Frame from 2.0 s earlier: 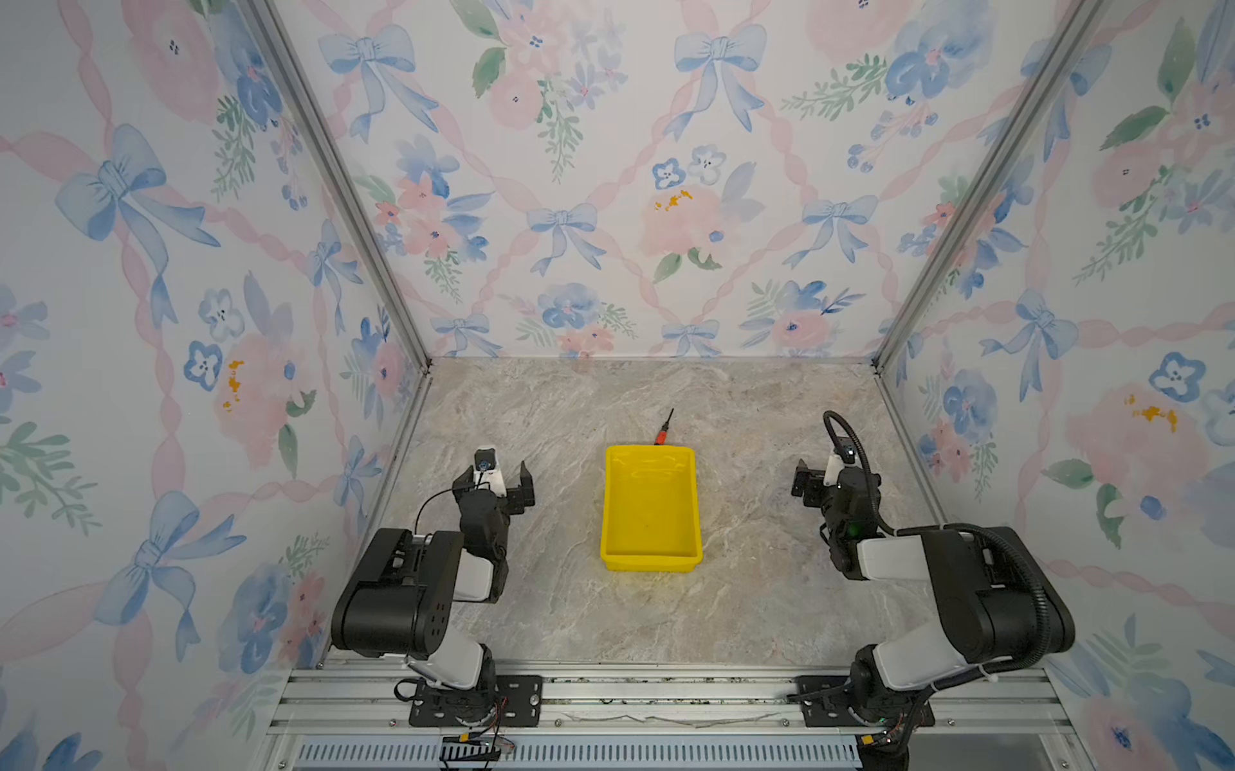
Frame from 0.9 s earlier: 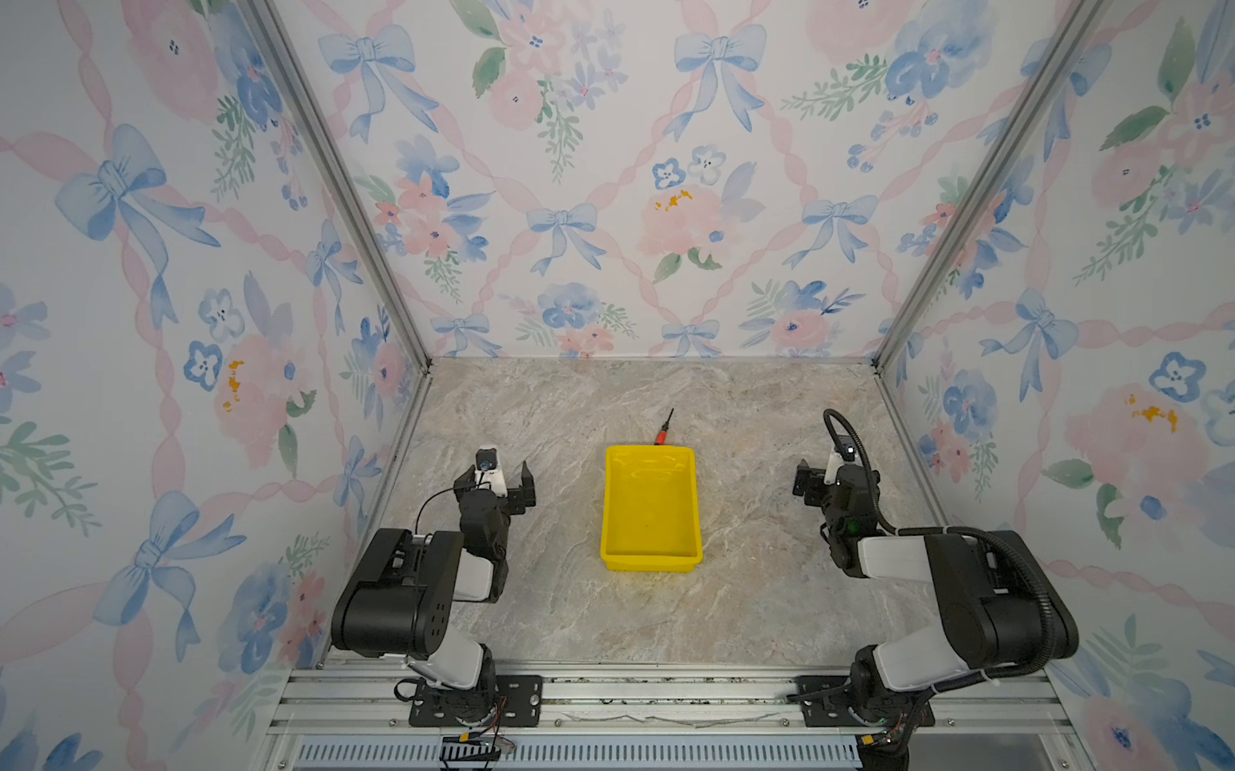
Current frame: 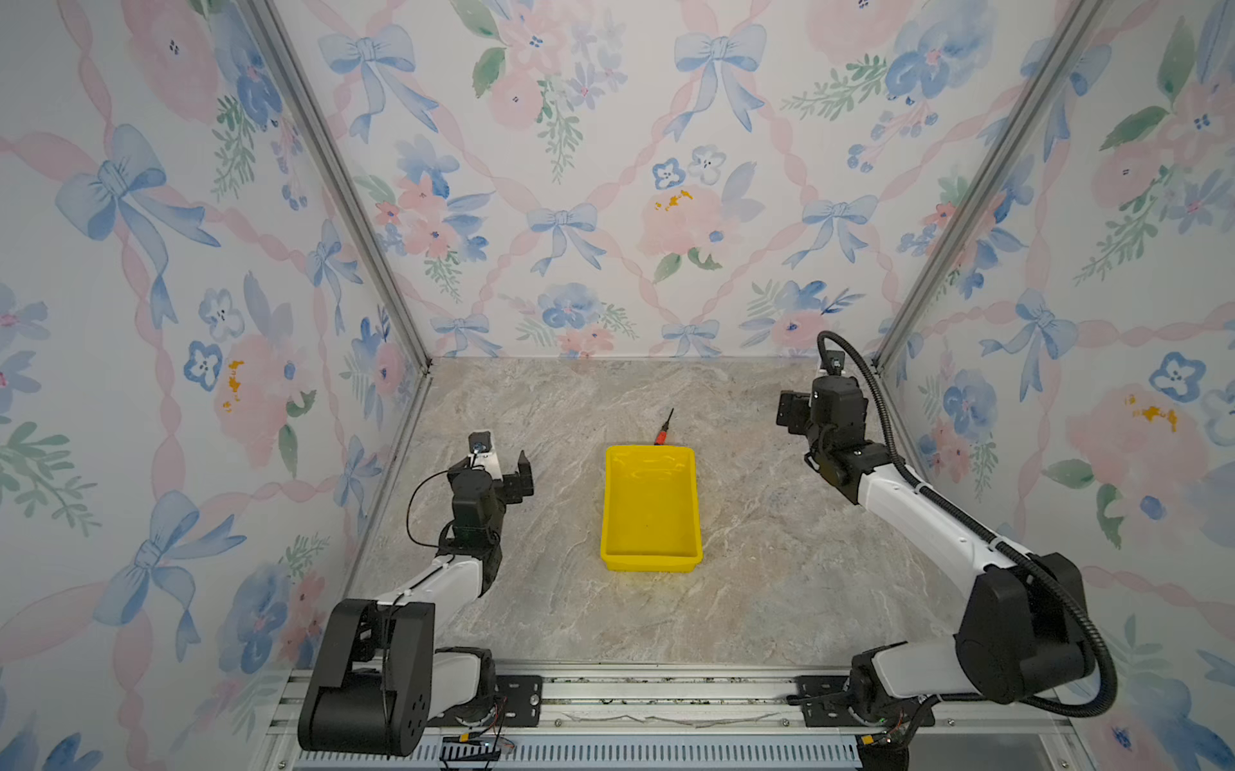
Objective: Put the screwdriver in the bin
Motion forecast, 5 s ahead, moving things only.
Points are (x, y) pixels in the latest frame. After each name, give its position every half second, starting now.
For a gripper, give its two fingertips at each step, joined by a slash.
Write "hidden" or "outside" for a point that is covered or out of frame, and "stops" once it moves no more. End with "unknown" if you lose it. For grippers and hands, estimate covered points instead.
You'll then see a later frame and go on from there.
screwdriver with orange handle: (664, 428) (664, 428) (664, 428) (664, 428) (664, 428) (671, 428) (689, 424) (710, 411) (710, 414) (676, 466) (660, 495)
robot's right gripper: (789, 394)/(840, 399) (760, 399)/(806, 413) (702, 398)/(743, 415) (668, 410)/(706, 427) (652, 419)/(682, 431) (664, 429)/(679, 434) (687, 430)/(691, 431) (705, 411)/(709, 412) (703, 412)/(707, 412) (664, 465)/(669, 466) (654, 495)/(659, 496)

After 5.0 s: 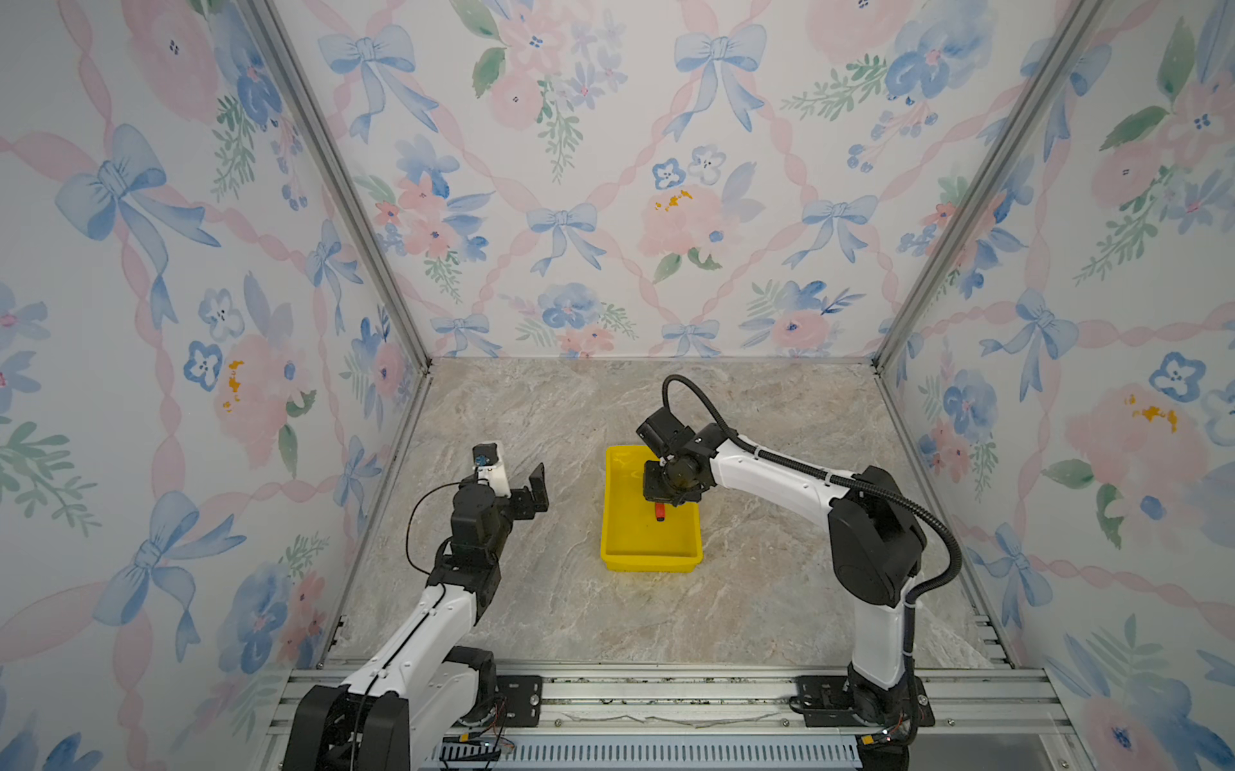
robot's left gripper: (492, 468)/(541, 466) (495, 467)/(545, 466) (496, 467)/(545, 466) (496, 467)/(546, 466) (500, 467)/(550, 467) (500, 467)/(550, 468) (495, 472)/(545, 472) (482, 473)/(533, 468) (476, 483)/(527, 475) stops
robot's right gripper: (654, 495)/(659, 496) (652, 514)/(656, 514) (646, 512)/(661, 513) (644, 493)/(667, 493) (647, 472)/(678, 471) (673, 472)/(712, 470) (730, 469)/(784, 470) (856, 475)/(916, 495) (846, 516)/(903, 528) (822, 517)/(875, 523) (812, 499)/(862, 504)

